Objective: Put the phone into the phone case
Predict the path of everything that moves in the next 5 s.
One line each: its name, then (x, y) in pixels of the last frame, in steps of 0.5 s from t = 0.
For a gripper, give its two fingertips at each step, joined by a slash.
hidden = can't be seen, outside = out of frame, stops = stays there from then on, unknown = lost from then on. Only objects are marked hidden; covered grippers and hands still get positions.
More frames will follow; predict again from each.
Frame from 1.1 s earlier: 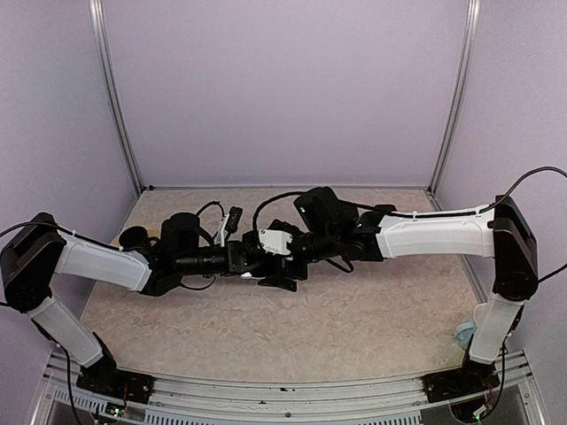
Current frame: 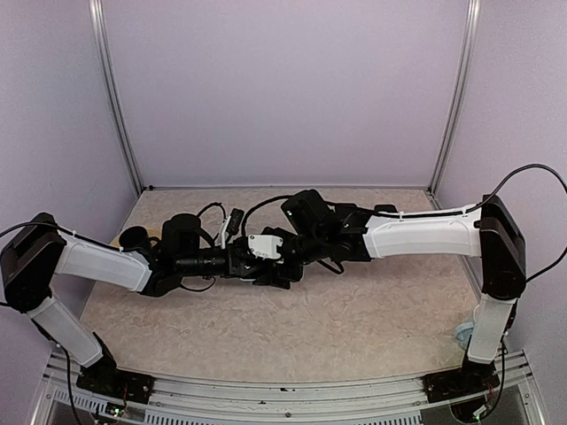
black phone in light blue case: (269, 260) (270, 261) (271, 261) (273, 260) (274, 259) (273, 259) (271, 259) (272, 258) (278, 249) (285, 235) (290, 219)
robot's left gripper: (267, 260)/(269, 259) (267, 259)/(269, 258) (268, 260)/(270, 260) (267, 258)/(269, 258) (267, 258)/(269, 258) (268, 258)/(269, 257) (267, 258)/(269, 258) (265, 253)/(270, 251) (252, 248)/(264, 244) (229, 237)/(245, 230) (225, 237)/(242, 229)
robot's right gripper: (255, 282)/(255, 250) (261, 286)/(261, 249) (265, 283)/(265, 250) (273, 282)/(274, 245) (271, 285)/(271, 245) (269, 282)/(269, 244) (268, 281)/(268, 248) (268, 280)/(270, 249) (272, 271)/(278, 242) (282, 253)/(294, 228) (283, 229)/(301, 210)

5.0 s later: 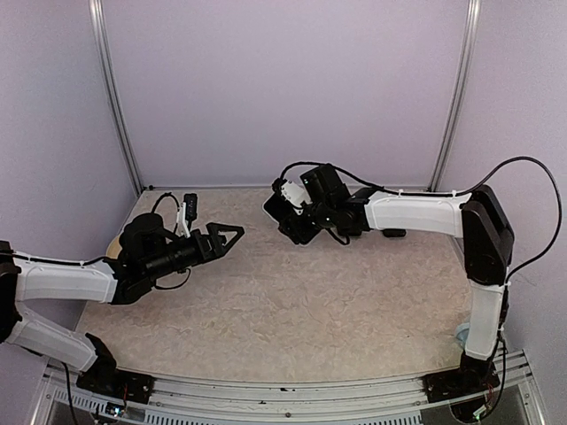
robot's left gripper: (225, 238)/(242, 230) (223, 243)/(240, 235) (222, 245)/(238, 237) (221, 243)/(237, 235) (220, 243)/(237, 235) (220, 243)/(237, 235) (220, 244)/(237, 235) (220, 244)/(237, 236) (219, 244)/(236, 235) (215, 240)/(234, 232) (193, 227)/(220, 219)
robot's right gripper: (282, 228)/(301, 210) (283, 219)/(305, 208) (281, 215)/(304, 209) (287, 219)/(310, 217) (292, 219)/(314, 220) (290, 214)/(311, 216) (288, 213)/(312, 216) (288, 212)/(311, 216) (289, 216)/(313, 219) (293, 203)/(323, 201) (334, 204)/(367, 193)

